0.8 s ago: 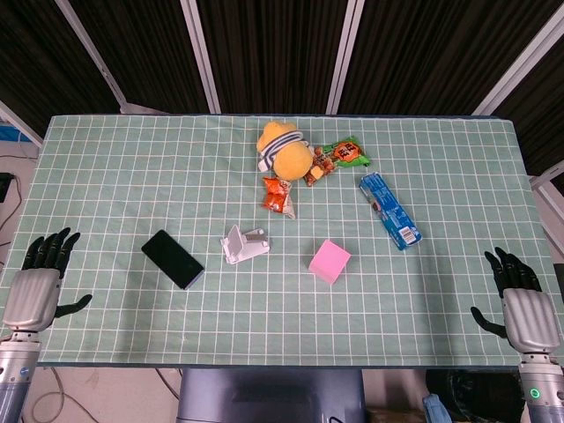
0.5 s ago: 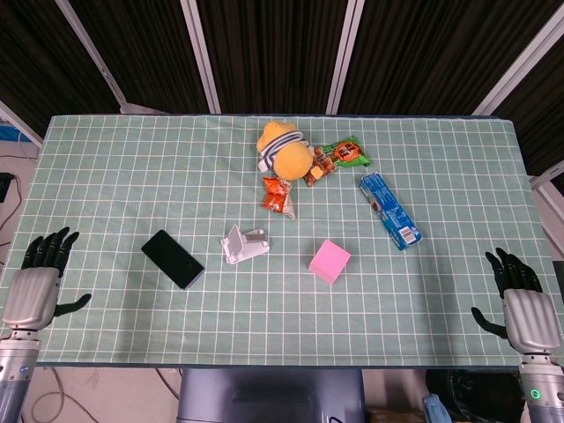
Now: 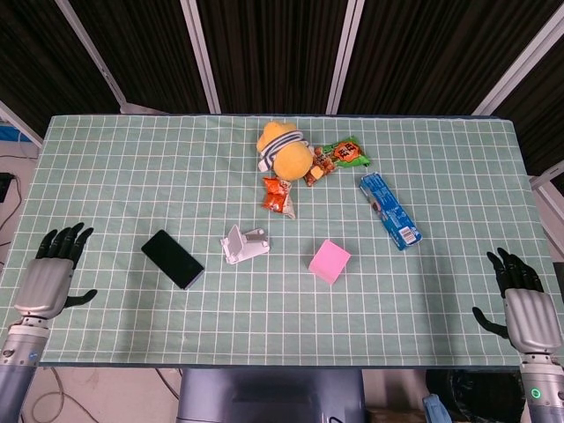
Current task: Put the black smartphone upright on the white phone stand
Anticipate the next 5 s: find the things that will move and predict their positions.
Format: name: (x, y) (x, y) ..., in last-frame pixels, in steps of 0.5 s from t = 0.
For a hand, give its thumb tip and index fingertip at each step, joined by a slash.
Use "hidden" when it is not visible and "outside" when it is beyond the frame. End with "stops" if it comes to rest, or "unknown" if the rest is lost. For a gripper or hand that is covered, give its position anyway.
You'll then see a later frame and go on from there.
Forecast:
black smartphone: (173, 259) (173, 259) (173, 259) (173, 259) (173, 259) (172, 260) (173, 261) (174, 261) (178, 249) (189, 236) (206, 231)
left robot hand: (96, 291)/(93, 228) (110, 278)/(122, 223) (131, 268)/(154, 219) (146, 274)/(174, 231) (157, 277)/(186, 237) (161, 277)/(186, 242) (164, 277)/(187, 245) (165, 277)/(188, 245) (171, 264)/(190, 231) (187, 252)/(195, 217) (209, 249)/(209, 214)

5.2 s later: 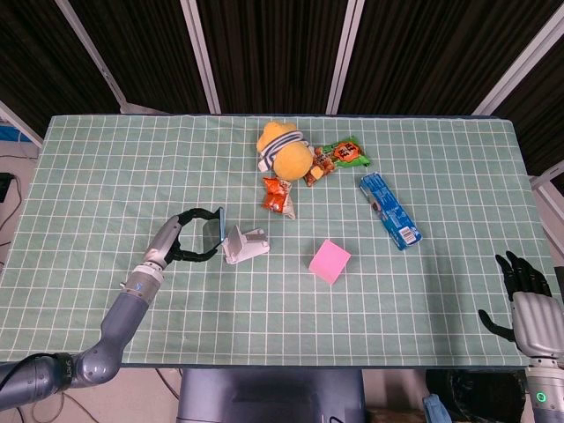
black smartphone: (213, 232) (221, 228) (229, 230) (232, 231) stops
left robot hand: (217, 249)/(218, 216) (223, 248)/(220, 217) (231, 249)/(228, 219) (235, 251)/(232, 221) (235, 251)/(231, 222) (235, 252)/(232, 223) (235, 253)/(233, 224) (235, 252)/(233, 223) (234, 251)/(231, 222) (232, 253)/(227, 217) (227, 258)/(217, 213)

